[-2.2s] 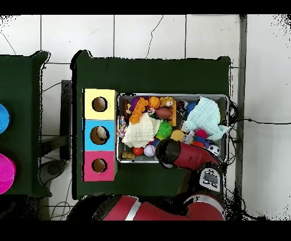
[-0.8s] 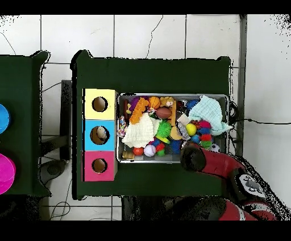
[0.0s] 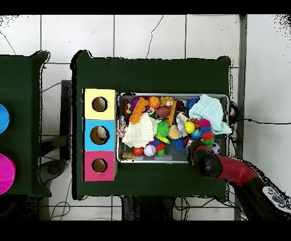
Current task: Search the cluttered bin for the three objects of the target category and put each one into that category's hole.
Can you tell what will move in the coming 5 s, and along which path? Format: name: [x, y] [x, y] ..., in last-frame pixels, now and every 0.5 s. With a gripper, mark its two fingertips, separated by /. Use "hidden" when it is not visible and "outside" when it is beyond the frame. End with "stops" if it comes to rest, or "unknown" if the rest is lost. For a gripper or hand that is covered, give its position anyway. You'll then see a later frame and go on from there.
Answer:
silver toy robot: [181, 127] [180, 127] [179, 126] [170, 122] [168, 120] [169, 120] [169, 120] [169, 120] stops
round wooden block: [175, 132] [174, 132] [173, 132] [164, 135] hidden [170, 135] [173, 132] [173, 131] stops
green spiky ball: [162, 128] [162, 128] [161, 128] [154, 130] [154, 130] [155, 130] [156, 131] [158, 132] stops
multicolored pom-pom toy: [206, 132] [206, 131] [206, 131] [199, 136] [199, 136] [199, 136] [199, 136] [201, 136] stops
blue spiky toy: [178, 145] [180, 144] [179, 144] [170, 146] hidden hidden hidden hidden hidden [172, 149] [172, 149]
gripper: [188, 136]/[195, 138] [188, 135]/[194, 138] [182, 132]/[188, 136] [172, 127]/[179, 131] [165, 131]/[173, 133] [166, 133]/[174, 135] [176, 128]/[184, 131] [186, 124]/[194, 127] stops

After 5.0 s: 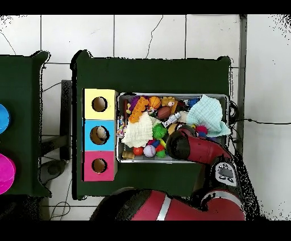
blue spiky toy: [172, 149] [172, 149] [172, 149] [173, 149] [173, 149] [174, 150] [173, 150] [174, 150] hidden hidden [180, 143]
gripper: [188, 123]/[195, 127] [190, 123]/[197, 126] [188, 124]/[196, 127] [183, 125]/[190, 129] [178, 125]/[185, 130] [164, 132]/[171, 137] [158, 138]/[165, 143] [155, 145]/[161, 151] [152, 144]/[157, 150] [152, 144]/[159, 149] [160, 140]/[167, 142]

